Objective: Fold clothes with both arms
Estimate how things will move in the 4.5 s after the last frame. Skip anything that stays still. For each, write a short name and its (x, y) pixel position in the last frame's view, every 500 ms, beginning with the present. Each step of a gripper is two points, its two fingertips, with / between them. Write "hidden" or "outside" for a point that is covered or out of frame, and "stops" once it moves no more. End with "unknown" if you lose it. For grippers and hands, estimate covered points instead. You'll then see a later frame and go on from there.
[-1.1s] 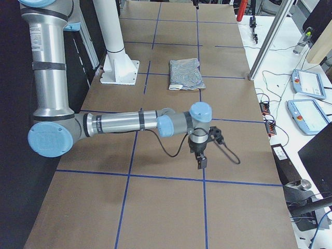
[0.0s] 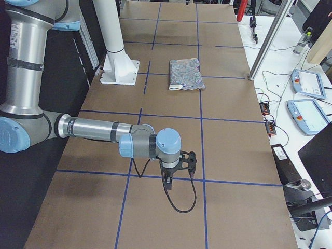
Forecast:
robot's left gripper: (188, 2)/(187, 6) (188, 2)/(187, 6) outside/(187, 4) outside outside stops

